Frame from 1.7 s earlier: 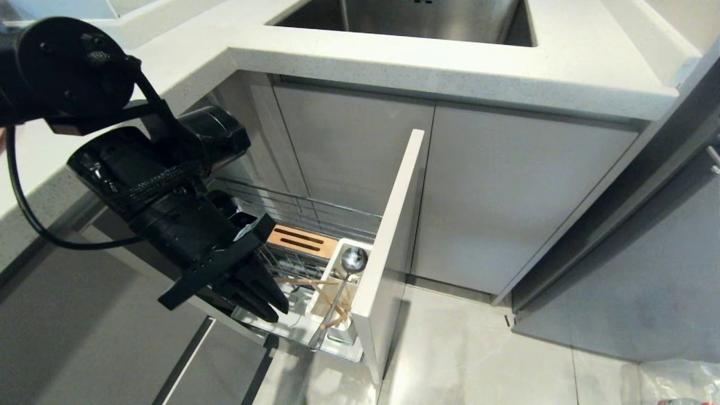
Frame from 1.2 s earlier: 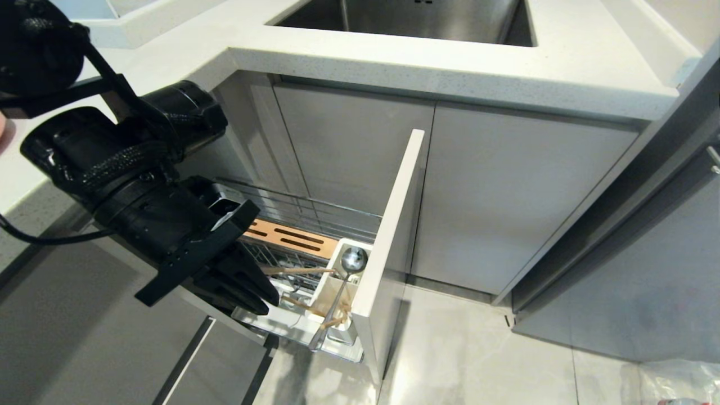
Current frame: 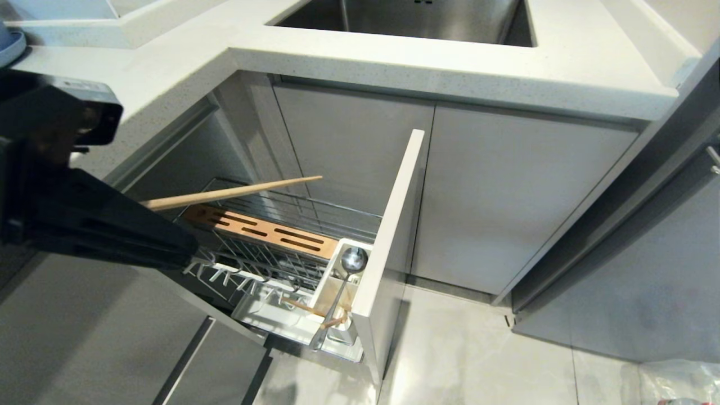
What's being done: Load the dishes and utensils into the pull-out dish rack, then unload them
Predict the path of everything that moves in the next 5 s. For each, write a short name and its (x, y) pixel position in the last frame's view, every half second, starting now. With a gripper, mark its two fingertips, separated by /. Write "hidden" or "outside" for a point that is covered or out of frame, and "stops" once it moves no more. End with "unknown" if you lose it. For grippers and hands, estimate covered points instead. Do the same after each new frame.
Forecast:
wooden chopstick: (219, 195) (124, 42) hidden hidden hidden hidden hidden hidden hidden hidden hidden
robot's left gripper: (186, 253)/(190, 247) outside outside outside outside outside outside outside outside outside outside

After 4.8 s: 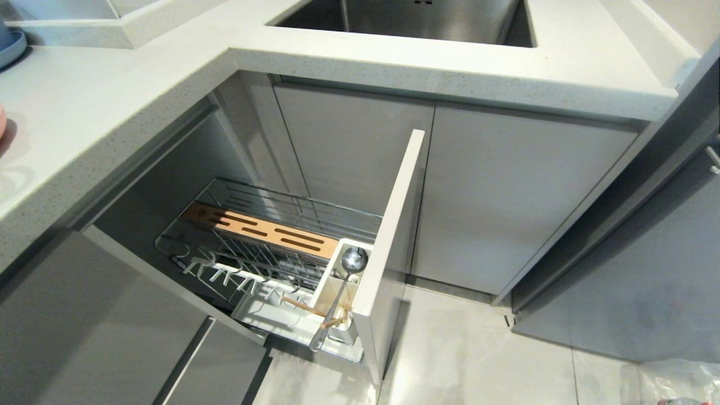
robot's left gripper: outside outside outside outside outside outside (136, 38)/(135, 36) (322, 143)/(322, 142) (377, 215)/(378, 214) (406, 240)/(407, 240) (405, 248)/(406, 248)

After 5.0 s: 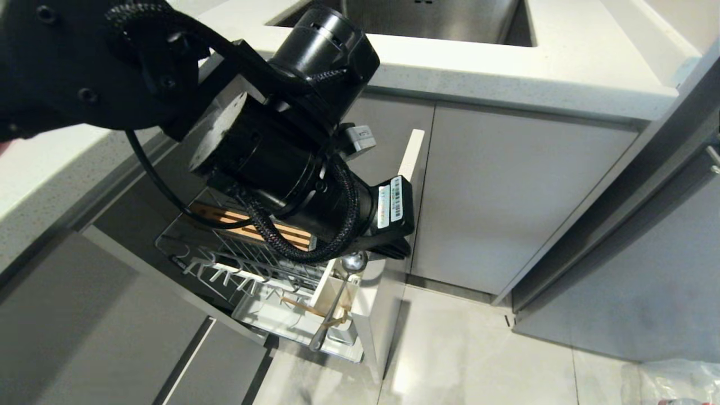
pull-out dish rack drawer: (309, 259) (303, 256) (285, 251) (268, 245) (254, 239) (240, 233) (219, 226) (209, 223) stops
robot's left gripper: (405, 248)/(406, 248) (395, 242)/(396, 242) (361, 222)/(362, 221) (325, 198)/(326, 198) (285, 183)/(286, 183) (234, 172)/(235, 171) (190, 157)/(192, 157) (191, 158)/(192, 158) (205, 154)/(207, 154) (153, 91)/(154, 90) outside

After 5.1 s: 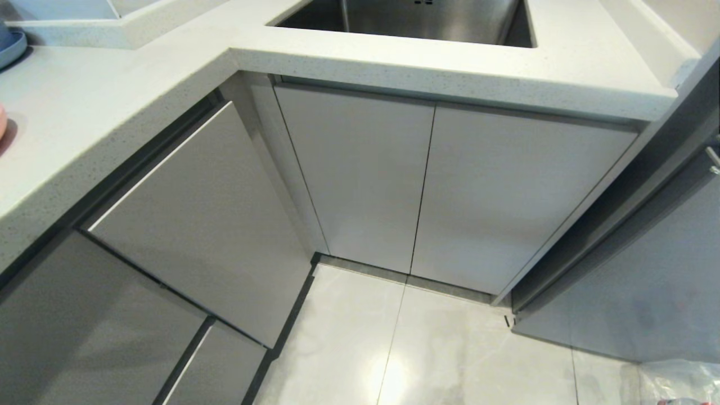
wooden chopstick: hidden hidden hidden hidden hidden hidden (51, 152) (86, 167) (106, 177) (126, 187) (133, 190)
pull-out dish rack drawer: (209, 223) (209, 223) (209, 223) (209, 223) (216, 228) (228, 238) (244, 257) (256, 273) (261, 283) (266, 293) (268, 296)

